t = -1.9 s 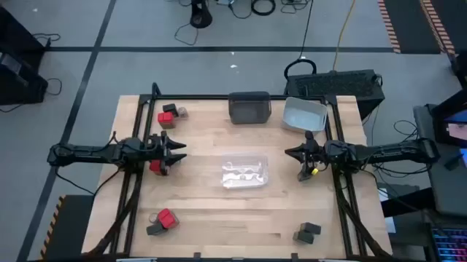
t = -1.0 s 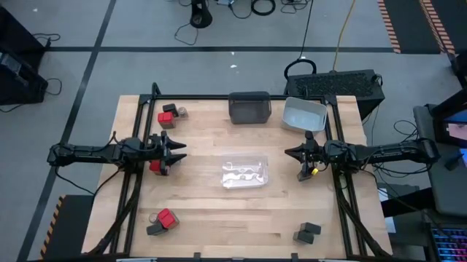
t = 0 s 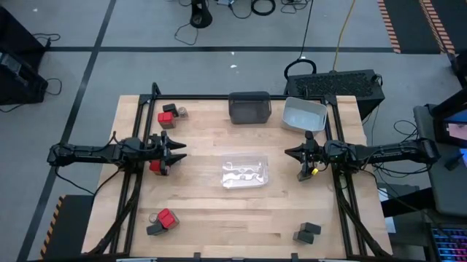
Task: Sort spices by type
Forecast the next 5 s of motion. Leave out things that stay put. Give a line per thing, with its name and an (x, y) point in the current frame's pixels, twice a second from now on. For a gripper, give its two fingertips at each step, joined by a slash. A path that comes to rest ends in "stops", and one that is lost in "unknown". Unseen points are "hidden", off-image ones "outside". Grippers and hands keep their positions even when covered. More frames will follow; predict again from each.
robot's left gripper: (187, 146)/(188, 155) (187, 146)/(188, 155) (187, 145)/(188, 156) (179, 135)/(177, 144) (181, 134)/(180, 142) (192, 144)/(192, 155) (206, 154)/(206, 165) stops
robot's right gripper: (285, 152)/(285, 152) (285, 152)/(285, 152) (285, 151)/(285, 151) (286, 143)/(286, 143) (275, 145)/(275, 142) (281, 161)/(281, 153) (302, 179)/(301, 171) (309, 179)/(307, 171) stops

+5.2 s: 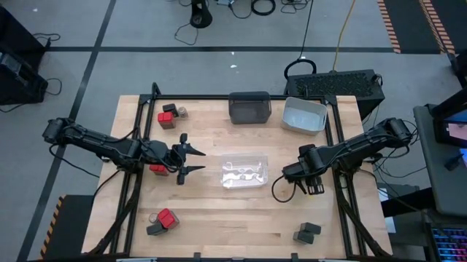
robot's right gripper: (311, 178)/(309, 168) (314, 181)/(311, 167) (312, 178)/(309, 168) (308, 172)/(307, 167) (266, 162)/(266, 156) (255, 160)/(254, 155) (254, 158)/(253, 153) (257, 160)/(257, 155) (257, 161)/(256, 154) (255, 157)/(254, 149) (258, 177)/(260, 167)

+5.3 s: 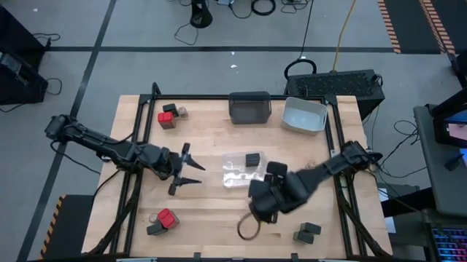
robot's left gripper: (206, 171)/(203, 183) (205, 174)/(201, 186) (208, 178)/(204, 190) (210, 181)/(207, 192) stops
robot's right gripper: (262, 196)/(265, 186) (289, 226)/(292, 216) (312, 227)/(315, 218) (317, 232)/(317, 222) (318, 237)/(319, 227) (319, 231)/(321, 222) (320, 234)/(321, 224) (323, 235)/(324, 226) (320, 238)/(321, 229) stops

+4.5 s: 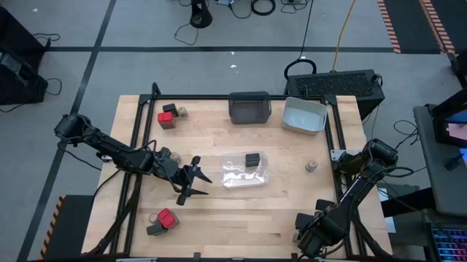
robot's right gripper: (319, 236)/(321, 227) (319, 237)/(321, 226) (316, 238)/(318, 223) (317, 238)/(319, 223) (315, 236)/(316, 222) (317, 226)/(318, 221) (302, 207)/(302, 201) (264, 171)/(263, 166) (255, 163)/(254, 158) (254, 166)/(253, 161) (259, 166)/(258, 161)

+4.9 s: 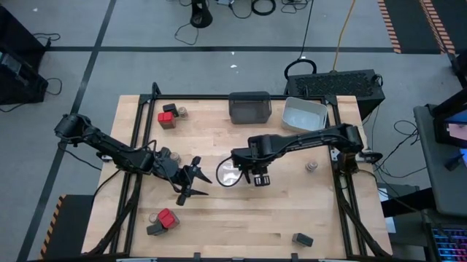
robot's left gripper: (213, 184)/(209, 195) (213, 184)/(209, 195) (213, 184)/(209, 195) (213, 184)/(209, 195) (213, 184)/(209, 195) (185, 161)/(184, 172) (166, 134)/(171, 143) (161, 141)/(166, 149) stops
robot's right gripper: (256, 167)/(256, 162) (259, 166)/(259, 161) (259, 167)/(258, 160) (258, 166)/(258, 157) (260, 166)/(260, 157) (249, 174)/(248, 164) (218, 180)/(217, 169) (215, 178)/(215, 167) (196, 190)/(196, 180) (191, 202)/(190, 192) (192, 208)/(190, 197)

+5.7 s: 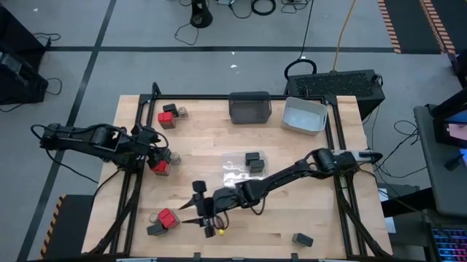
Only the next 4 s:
robot's left gripper: (162, 141)/(167, 150) (168, 164)/(169, 172) (169, 164)/(170, 172) (169, 179)/(167, 187) (159, 203)/(157, 213) (148, 220)/(149, 231) (150, 224)/(151, 236) stops
robot's right gripper: (181, 221)/(179, 210) (167, 228)/(164, 217) (171, 226)/(169, 216) (173, 226)/(171, 215) (177, 225)/(175, 215) stops

